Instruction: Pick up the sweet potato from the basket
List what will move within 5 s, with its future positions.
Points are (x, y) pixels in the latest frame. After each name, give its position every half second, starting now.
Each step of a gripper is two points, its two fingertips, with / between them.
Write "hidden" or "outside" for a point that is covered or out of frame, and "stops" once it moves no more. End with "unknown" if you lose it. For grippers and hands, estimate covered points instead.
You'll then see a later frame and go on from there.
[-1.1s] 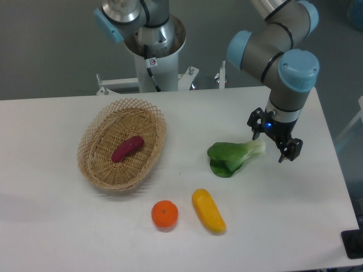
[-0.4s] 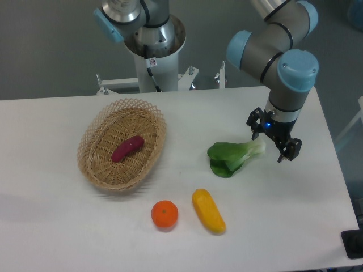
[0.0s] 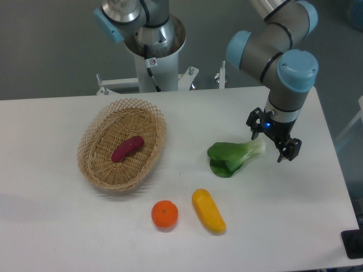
purple sweet potato: (127, 148) (127, 148) (127, 148) (127, 148) (127, 148) (127, 148) (127, 148) (128, 149) (131, 150) (137, 152) (160, 152)
gripper: (280, 159)/(256, 138) (270, 161)/(247, 140) (234, 170)/(212, 148) (184, 168)/(165, 145) (150, 158)/(130, 137) (140, 152)/(118, 134) (136, 158)/(114, 141) (133, 159)/(115, 145) (127, 156)/(122, 151) (130, 158)/(125, 153) (160, 157)/(153, 153)

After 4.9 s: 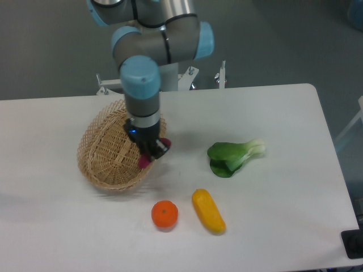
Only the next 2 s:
purple sweet potato: (154, 152) (184, 150) (211, 153) (233, 158) (256, 164)
gripper: (151, 158)/(145, 154) (183, 156)/(175, 151) (213, 157)/(204, 152) (244, 173)/(235, 168) (261, 172)/(252, 165)

